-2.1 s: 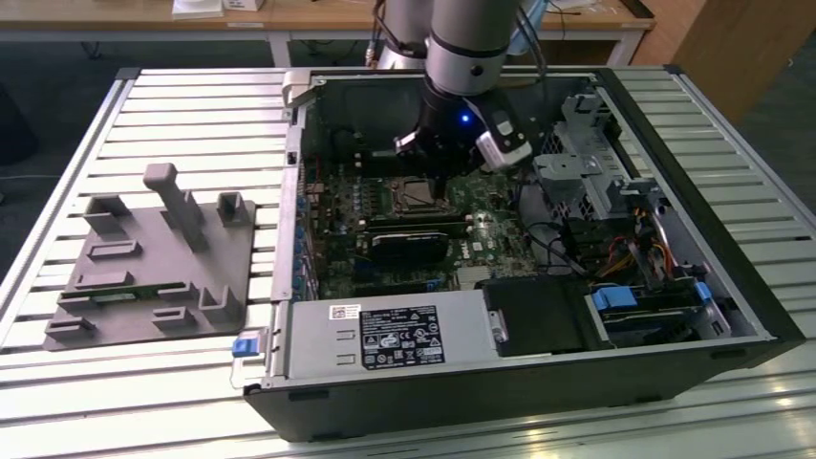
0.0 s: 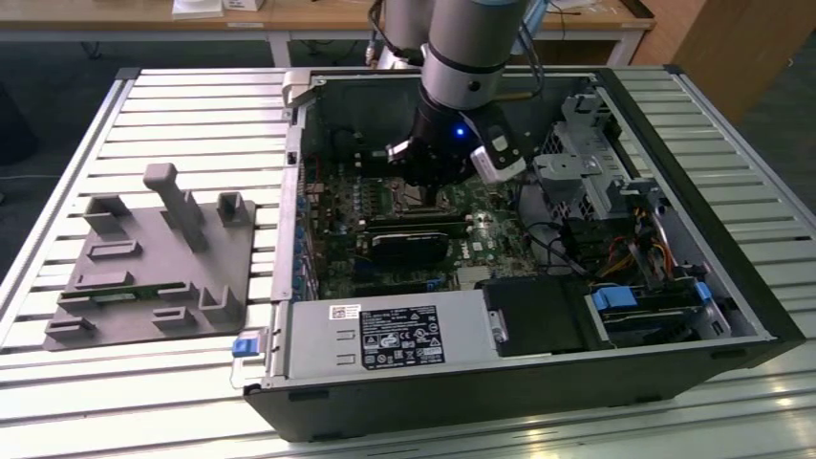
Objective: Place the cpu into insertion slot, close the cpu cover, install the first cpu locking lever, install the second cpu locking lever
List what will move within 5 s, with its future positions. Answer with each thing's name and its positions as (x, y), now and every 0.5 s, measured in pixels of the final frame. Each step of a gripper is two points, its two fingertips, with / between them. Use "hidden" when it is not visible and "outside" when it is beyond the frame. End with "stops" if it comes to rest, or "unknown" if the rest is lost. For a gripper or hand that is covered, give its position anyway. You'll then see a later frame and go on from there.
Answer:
gripper: (427, 206)/(426, 206) (419, 206)/(418, 206) (416, 206)/(416, 206) (410, 207)/(410, 207) (410, 208)/(409, 208) (410, 210)/(410, 210) (406, 212)/(406, 212) (406, 214)/(405, 214) stops

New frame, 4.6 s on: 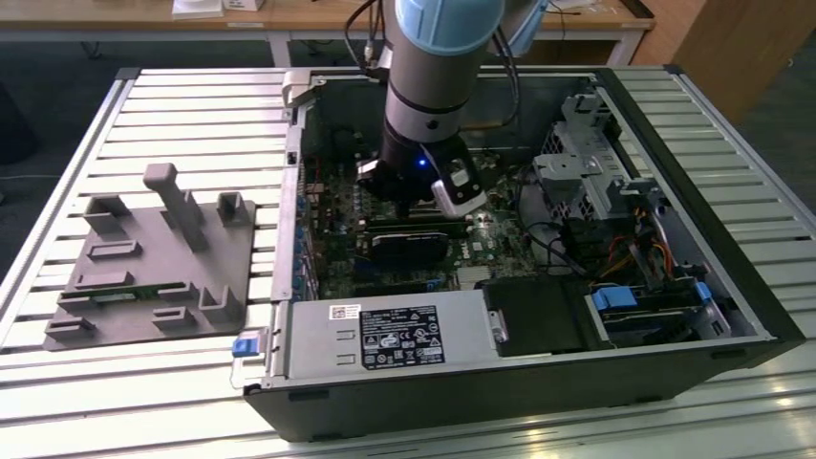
gripper: (402, 217)/(401, 217) (401, 217)/(400, 217) (399, 218)/(398, 218) (397, 220)/(397, 220) (397, 219)/(396, 219) (396, 216)/(395, 216) (393, 212)/(392, 212) (392, 210)/(392, 210) (393, 204)/(392, 204) (393, 196)/(393, 196) (398, 191)/(397, 191)

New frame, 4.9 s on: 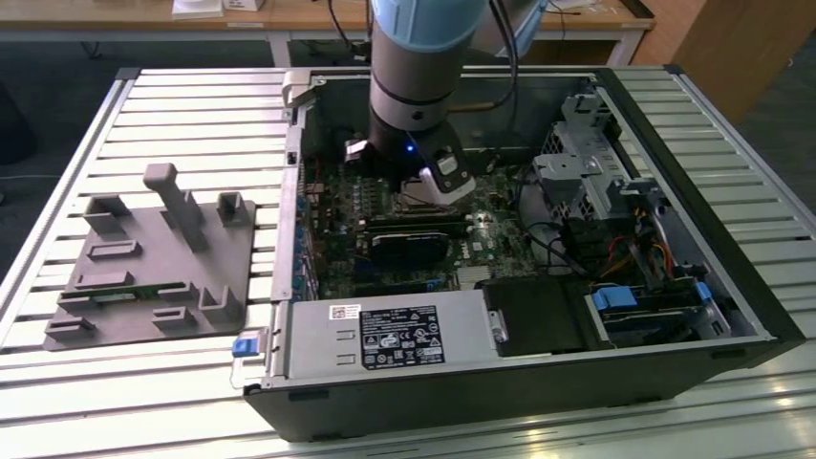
gripper: (396, 191)/(395, 191) (406, 190)/(406, 190) (417, 189)/(416, 189) (420, 190)/(420, 190) (421, 194)/(421, 194) (423, 196)/(422, 196) (427, 198)/(426, 198) (428, 203)/(428, 203) (421, 206)/(421, 206) (408, 208)/(407, 208) (408, 209)/(408, 209)

